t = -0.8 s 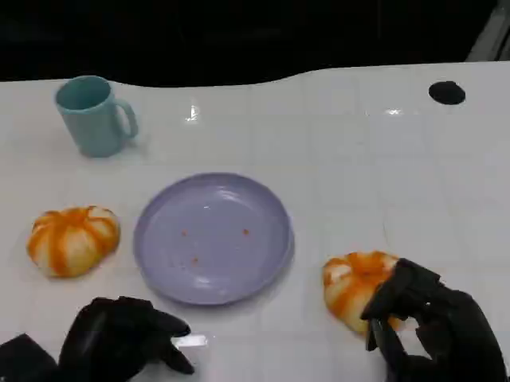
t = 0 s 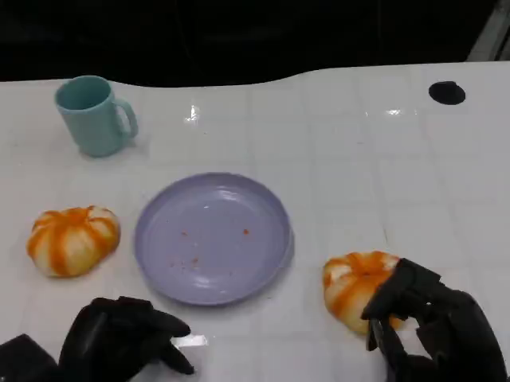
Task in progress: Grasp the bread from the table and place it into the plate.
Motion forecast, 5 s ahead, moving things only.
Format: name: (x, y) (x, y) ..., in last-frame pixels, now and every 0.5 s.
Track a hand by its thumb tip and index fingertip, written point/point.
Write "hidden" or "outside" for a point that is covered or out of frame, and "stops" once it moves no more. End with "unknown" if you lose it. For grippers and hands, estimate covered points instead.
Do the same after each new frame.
orange striped bread roll: (369, 293) (369, 293) (369, 293) (369, 293) (369, 293) (367, 290) (363, 286) (352, 278) (335, 263) (297, 227) (260, 208)
hand on the left: (193, 372)/(190, 332) (195, 372)/(192, 332) (196, 371)/(194, 331) (197, 369)/(196, 329) (198, 367)/(198, 327) (199, 366)/(198, 327) stops
hand on the right: (375, 319)/(363, 317) (368, 317)/(349, 294) (366, 321)/(339, 276) (372, 332)/(333, 264) (377, 344)/(327, 253) (371, 332)/(329, 261) (363, 321)/(330, 267) (350, 314)/(325, 264) (332, 301)/(313, 254) (297, 267)/(277, 218) (262, 244)/(238, 199)

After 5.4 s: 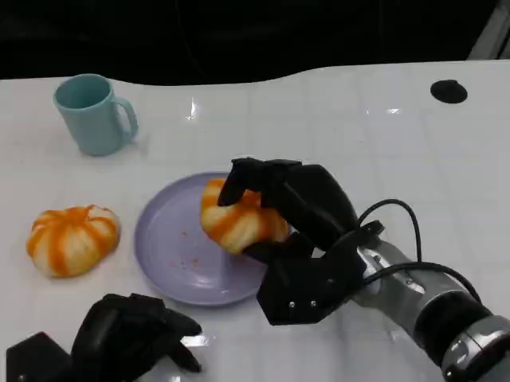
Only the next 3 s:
orange striped bread roll: (244, 216) (215, 242) (209, 248) stops
hand on the right: (243, 251)/(219, 204) (234, 258)/(202, 194) (243, 263)/(211, 190) (285, 276)/(256, 231) (335, 290)/(309, 283) (357, 307)/(335, 304) (380, 323)/(360, 325)

